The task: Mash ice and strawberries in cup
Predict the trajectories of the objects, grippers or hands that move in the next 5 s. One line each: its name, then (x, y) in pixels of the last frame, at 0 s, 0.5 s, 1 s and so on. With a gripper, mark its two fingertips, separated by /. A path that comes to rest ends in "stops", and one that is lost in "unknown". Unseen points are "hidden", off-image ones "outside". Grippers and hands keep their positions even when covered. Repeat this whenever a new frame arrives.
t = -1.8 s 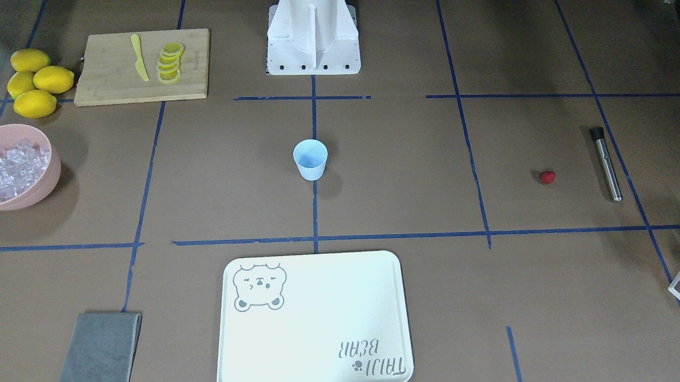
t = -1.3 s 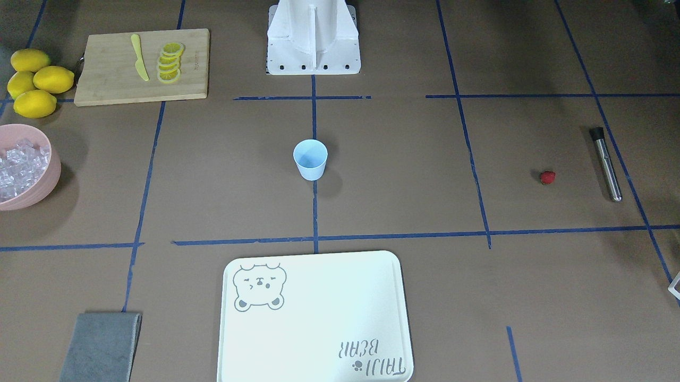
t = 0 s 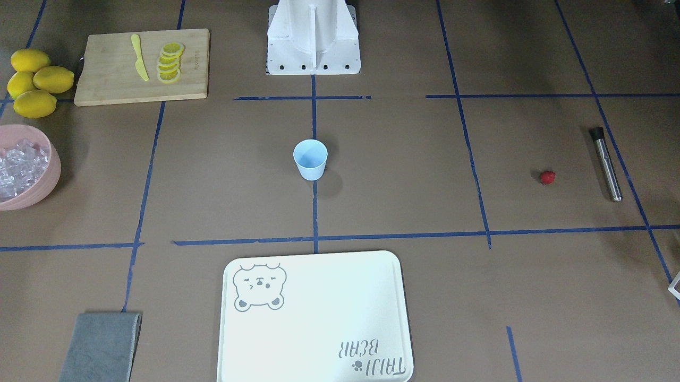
robot's right gripper: outside outside outside outside (2, 153)/outside (3, 153)/outside (7, 154)/outside (9, 160)/outside (8, 159)/outside stops

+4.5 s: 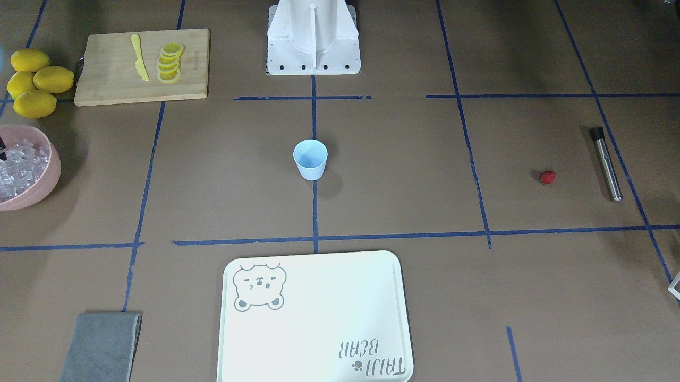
clear ice cube: hidden hidden hidden hidden hidden (191, 139) (266, 138) (283, 144) (301, 150) (306, 152) (308, 153)
robot's right gripper: (7, 158)/outside (3, 160)/outside outside outside (59, 145)/(47, 149) (206, 135)/(195, 137) (272, 134)/(262, 135) (299, 146)/(289, 147) (309, 146)/(300, 147) (315, 147)/(306, 148) (317, 147)/(308, 147)

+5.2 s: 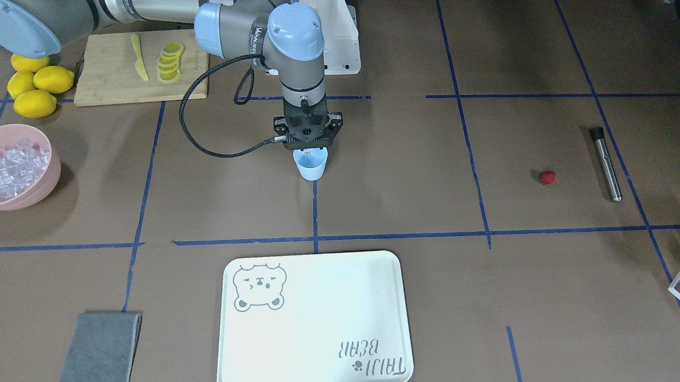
robot's right gripper: (320, 146)/(306, 147) (326, 144)/(302, 147) (334, 141)/(297, 145) (334, 141)/(293, 145) (261, 134)/(216, 137) (150, 116)/(101, 123) (63, 117)/(15, 128) (26, 134)/outside (23, 143)/outside (32, 144)/outside (39, 144)/outside

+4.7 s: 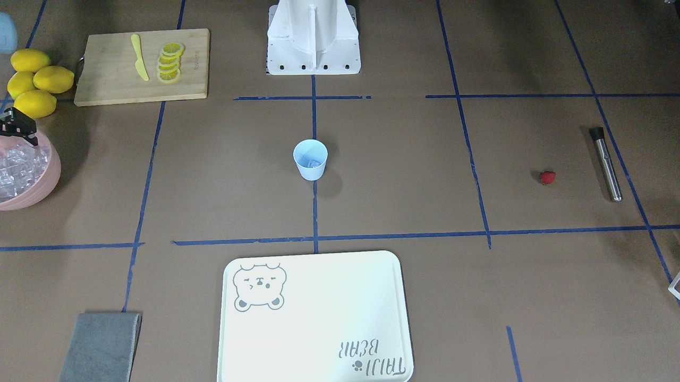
clear ice cube: (16, 156) (16, 156) (16, 156) (16, 156) (17, 156) (34, 156) (52, 155) (69, 155) (188, 147) (269, 145) (303, 145)
robot's right gripper: (37, 144)/outside (39, 145)/outside (37, 148)/(1, 160) (35, 150)/(6, 159) (27, 151)/(18, 155) (21, 147)/(11, 150) (17, 139)/(7, 143) (75, 149)/(66, 153) (200, 140)/(190, 143) (284, 138)/(274, 140) (314, 140)/(305, 141)

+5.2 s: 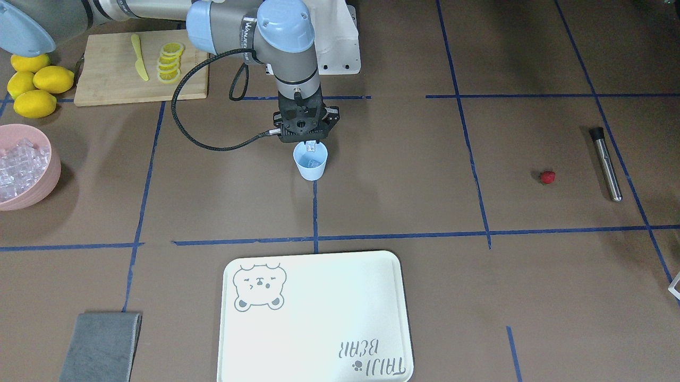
clear ice cube: (310, 145) (311, 146) (312, 152) (314, 158) stops
robot's right gripper: (317, 140)/(308, 141) (318, 141)/(309, 142) (318, 142)/(307, 143) (321, 142)/(304, 143) (329, 139)/(295, 143) (327, 137)/(287, 141) (252, 113)/(207, 119) (145, 101)/(97, 108) (55, 124)/(6, 134) (31, 145)/outside (24, 157)/outside

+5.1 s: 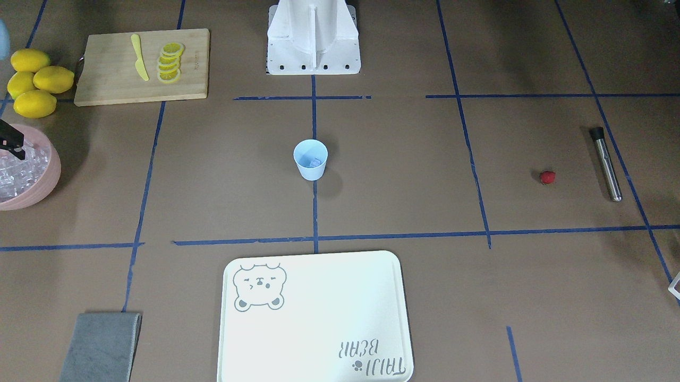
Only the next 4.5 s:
clear ice cube: (5, 180) (5, 180) (5, 180) (5, 180) (5, 180) (5, 180) (5, 180) (6, 178) (8, 170) (11, 162)
robot's right gripper: (24, 158)/outside (27, 169)/outside (25, 173)/outside (23, 174)/outside (22, 176)/outside (22, 176)/outside (22, 176)/outside (17, 178)/(4, 181) (17, 175)/(7, 178) (23, 158)/(11, 162)

